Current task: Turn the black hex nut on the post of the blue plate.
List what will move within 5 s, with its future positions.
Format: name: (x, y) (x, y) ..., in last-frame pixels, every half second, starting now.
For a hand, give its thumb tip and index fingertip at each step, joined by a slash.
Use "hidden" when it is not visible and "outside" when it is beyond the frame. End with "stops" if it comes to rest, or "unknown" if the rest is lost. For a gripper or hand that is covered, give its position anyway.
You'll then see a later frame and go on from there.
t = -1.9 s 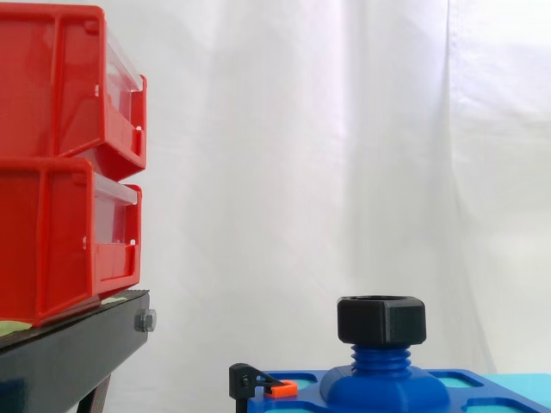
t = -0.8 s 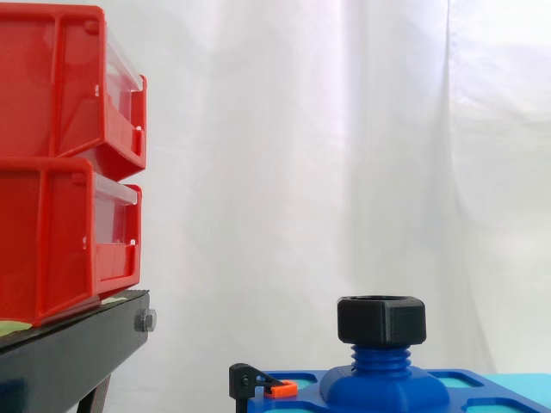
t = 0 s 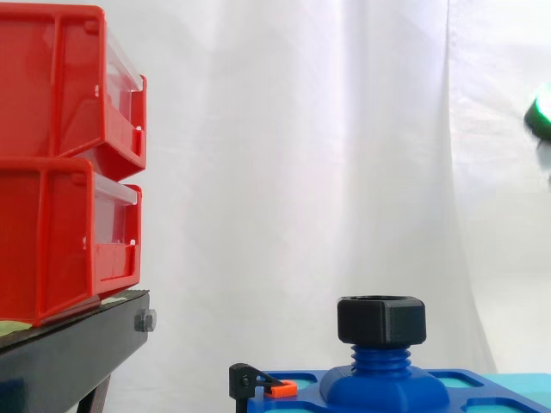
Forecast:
five-fingered robot hand: (549, 108)/(534, 133) (549, 155)/(478, 198) (549, 184)/(438, 235) (549, 193)/(418, 241) (517, 224)/(389, 263) (490, 221)/(368, 257) (477, 216)/(362, 256) (467, 212)/(359, 256) (456, 204)/(356, 249) (442, 197)/(357, 236) (409, 224)/(347, 254)

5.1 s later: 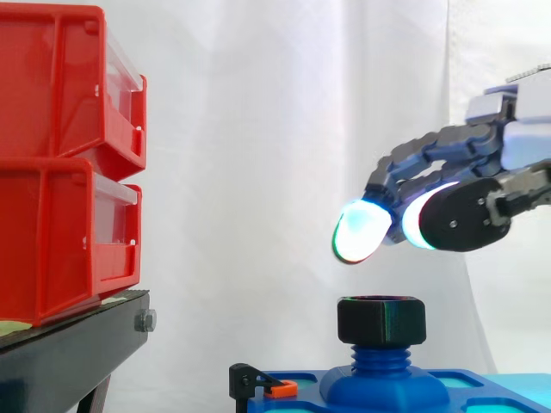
five-fingered robot hand: (405, 228)/(345, 257) (378, 237)/(325, 263) (370, 265)/(313, 276) (371, 260)/(311, 280) (363, 216)/(310, 282) (356, 172)/(309, 285) (364, 220)/(309, 287) (372, 268)/(310, 290) (375, 287)/(307, 291) (371, 308)/(301, 307) (363, 306)/(298, 319)

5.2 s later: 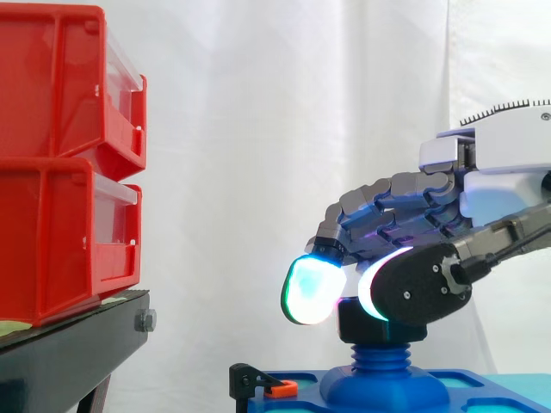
five-fingered robot hand: (361, 295)/(299, 319) (362, 284)/(317, 338) (364, 281)/(325, 344) (353, 256)/(312, 319) (352, 248)/(306, 310) (364, 254)/(306, 322) (376, 260)/(306, 334) (374, 261)/(305, 332) (374, 261)/(304, 330) (376, 254)/(305, 325) (378, 234)/(309, 309)

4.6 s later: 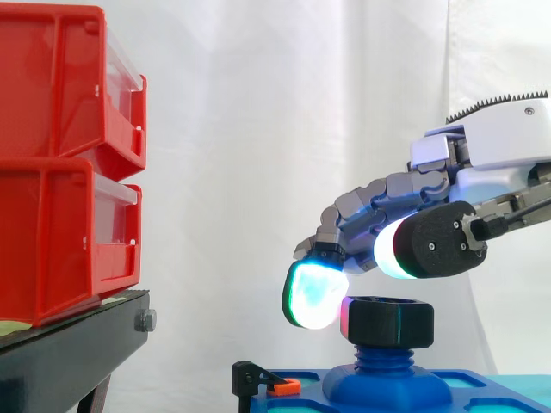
five-fingered robot hand: (376, 252)/(306, 324) (379, 229)/(309, 305) (372, 199)/(302, 284) (362, 167)/(292, 269) (367, 161)/(298, 281) (384, 188)/(311, 306) (387, 200)/(316, 312) (389, 213)/(321, 318) (398, 230)/(331, 329) (393, 199)/(328, 307) (379, 168)/(312, 284)

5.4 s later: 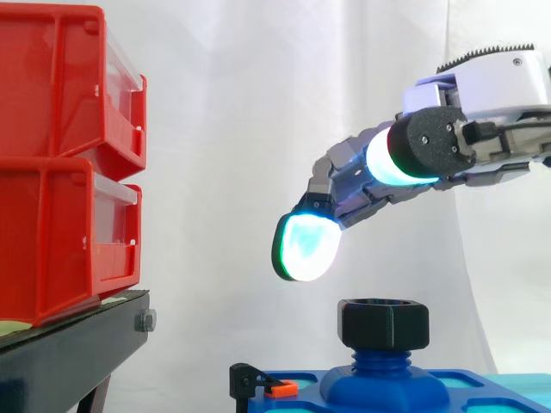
five-fingered robot hand: (368, 158)/(297, 277) (371, 199)/(298, 316) (384, 219)/(307, 326) (390, 230)/(314, 332) (394, 222)/(320, 325) (397, 208)/(325, 315) (395, 190)/(319, 300) (389, 172)/(307, 287) (392, 185)/(306, 301) (395, 194)/(313, 306) (397, 203)/(319, 311)

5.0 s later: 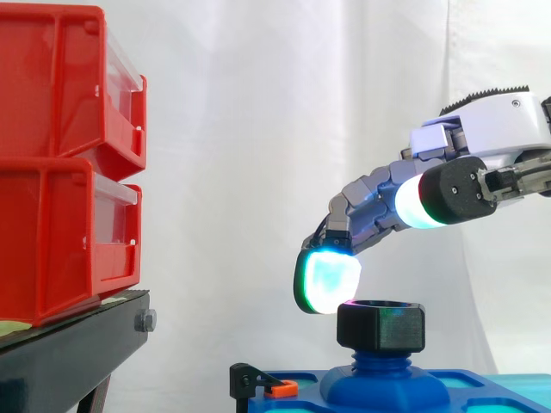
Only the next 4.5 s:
five-fingered robot hand: (397, 203)/(319, 311) (406, 220)/(331, 324) (413, 222)/(336, 325) (405, 197)/(326, 303) (399, 188)/(314, 299) (400, 203)/(311, 308) (407, 223)/(314, 321) (420, 233)/(326, 328) (426, 226)/(336, 323) (445, 219)/(355, 317)

